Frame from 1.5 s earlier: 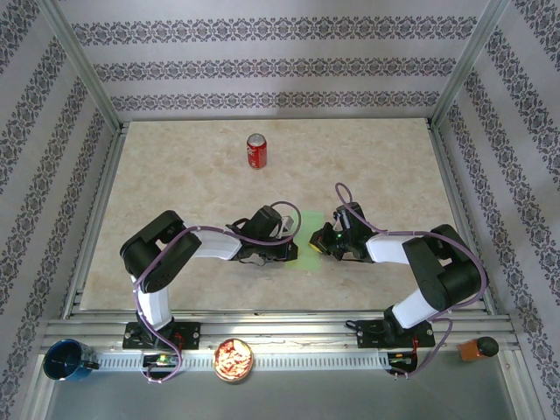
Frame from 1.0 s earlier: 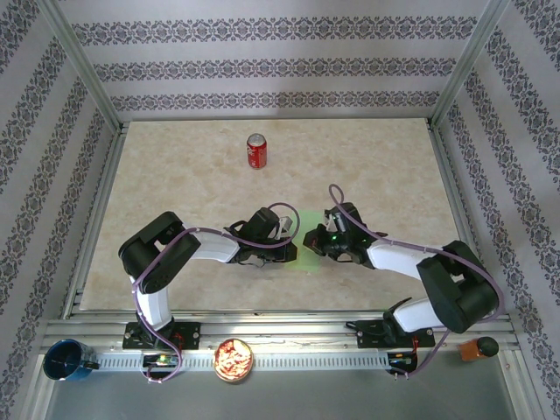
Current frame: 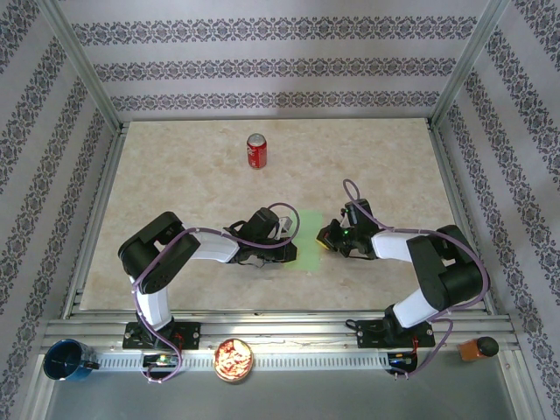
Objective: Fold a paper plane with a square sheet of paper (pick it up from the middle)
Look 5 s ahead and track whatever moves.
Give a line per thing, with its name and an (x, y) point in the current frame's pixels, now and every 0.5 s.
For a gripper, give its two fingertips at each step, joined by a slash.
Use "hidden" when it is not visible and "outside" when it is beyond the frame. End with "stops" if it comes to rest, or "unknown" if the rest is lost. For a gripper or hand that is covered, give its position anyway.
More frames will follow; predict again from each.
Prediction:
robot's left gripper: (296, 256)/(296, 256) (295, 256)/(295, 256) (292, 258)/(292, 258) (301, 247)/(301, 247) (305, 249)/(305, 249) (302, 252)/(302, 252) (292, 259)/(292, 259) (282, 266)/(282, 266) (271, 265)/(271, 265) (291, 252)/(291, 252) (291, 256)/(291, 256)
robot's right gripper: (318, 238)/(318, 239) (313, 235)/(314, 236) (310, 242)/(310, 243) (309, 242)/(310, 242) (309, 242)/(310, 242) (309, 242)/(309, 242) (308, 242)/(308, 243) (308, 242)/(308, 243) (308, 242)/(308, 243) (308, 242)/(308, 243) (301, 244)/(302, 245)

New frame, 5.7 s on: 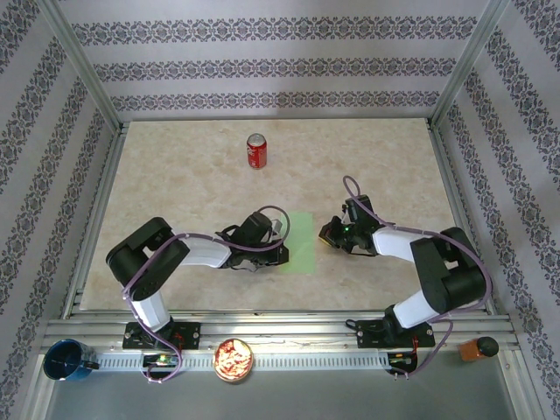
robot's left gripper: (288, 259)/(288, 259) (287, 250)/(292, 249) (291, 248)/(293, 247) (284, 255)/(285, 255) stops
robot's right gripper: (320, 236)/(320, 236) (313, 241)/(314, 242) (313, 253)/(316, 255) (310, 263)/(314, 266) (309, 269)/(314, 273) (305, 266)/(311, 270) (303, 257)/(311, 262) (306, 264)/(314, 269) (305, 264)/(313, 269) (298, 259)/(306, 263) (300, 258)/(308, 263)

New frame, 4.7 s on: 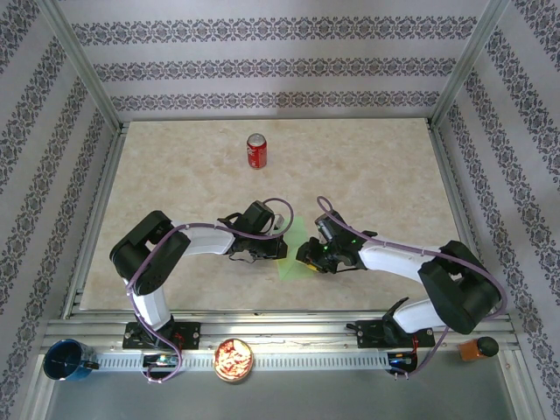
light green paper sheet: (293, 249) (293, 249) (292, 248) (290, 248) (289, 247) (288, 246) (293, 245) (309, 241) (324, 238) (318, 240) (304, 243)
robot's left gripper: (284, 255)/(286, 255) (284, 255)/(285, 255) (284, 255)/(285, 255) (284, 255)/(285, 255) (283, 255)/(285, 255) (280, 246)/(284, 245) (272, 242)/(277, 242) (267, 235)/(276, 235) (244, 231)/(253, 230) (216, 229)/(226, 226) (210, 234)/(226, 231)
robot's right gripper: (298, 259)/(306, 264) (301, 261)/(309, 266) (296, 257)/(304, 262) (295, 244)/(304, 250) (294, 241)/(300, 245) (294, 240)/(295, 240) (297, 236)/(297, 237) (316, 232)/(316, 232) (339, 219)/(339, 219) (310, 228)/(311, 228) (279, 240)/(294, 238)

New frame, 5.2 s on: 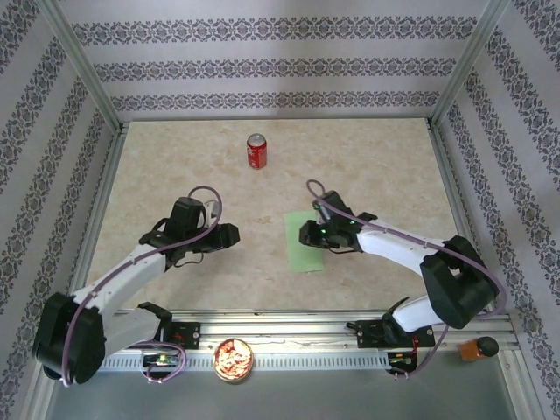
light green paper sheet: (304, 241) (303, 241) (299, 242) (290, 244) stops
robot's left gripper: (228, 238)/(239, 236) (252, 239)/(260, 237) (265, 243)/(273, 240) (268, 242)/(276, 239) (268, 246)/(276, 243) (271, 246)/(276, 243) (271, 246)/(276, 244) (272, 246)/(276, 244) (275, 245)/(279, 244) (275, 244)/(281, 240) (277, 241)/(279, 240)
robot's right gripper: (301, 237)/(308, 239) (313, 242)/(314, 242) (307, 248)/(308, 249) (301, 249)/(301, 250) stops

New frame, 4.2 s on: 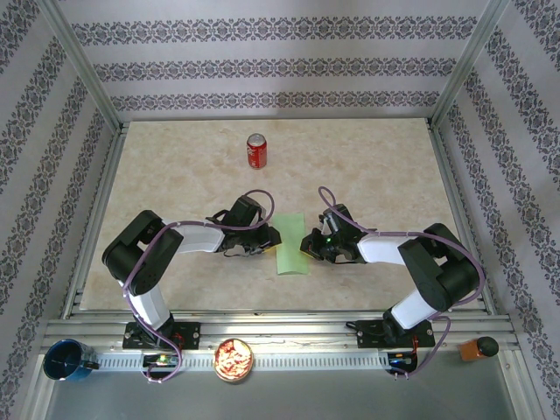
light green paper sheet: (291, 243) (290, 244) (289, 244) (288, 244) (284, 245) (283, 245) (283, 245) (283, 245) (280, 244) (277, 244) (274, 243)
robot's left gripper: (275, 245)/(280, 242) (275, 243)/(280, 240) (278, 242)/(278, 241) (276, 239)/(276, 239) (270, 240)/(270, 240) (270, 240)/(270, 240) (270, 240)/(270, 240) (270, 240)/(270, 240) (270, 240)/(270, 239) (263, 239)/(269, 235) (255, 224)/(263, 221)
robot's right gripper: (301, 249)/(302, 250) (301, 249)/(303, 250) (301, 249)/(304, 251) (299, 235)/(307, 236) (287, 258)/(296, 249) (270, 274)/(276, 261) (271, 275)/(278, 262) (272, 271)/(278, 262) (276, 264)/(277, 262) (278, 260)/(278, 260) (271, 260)/(272, 259)

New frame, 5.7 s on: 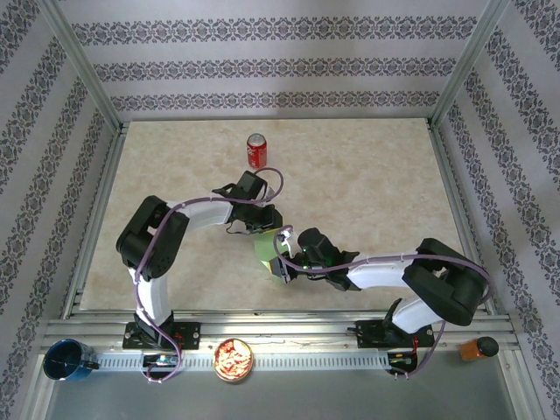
robot's right gripper: (268, 264)/(268, 264) (271, 261)/(271, 261) (275, 254)/(276, 254) stops

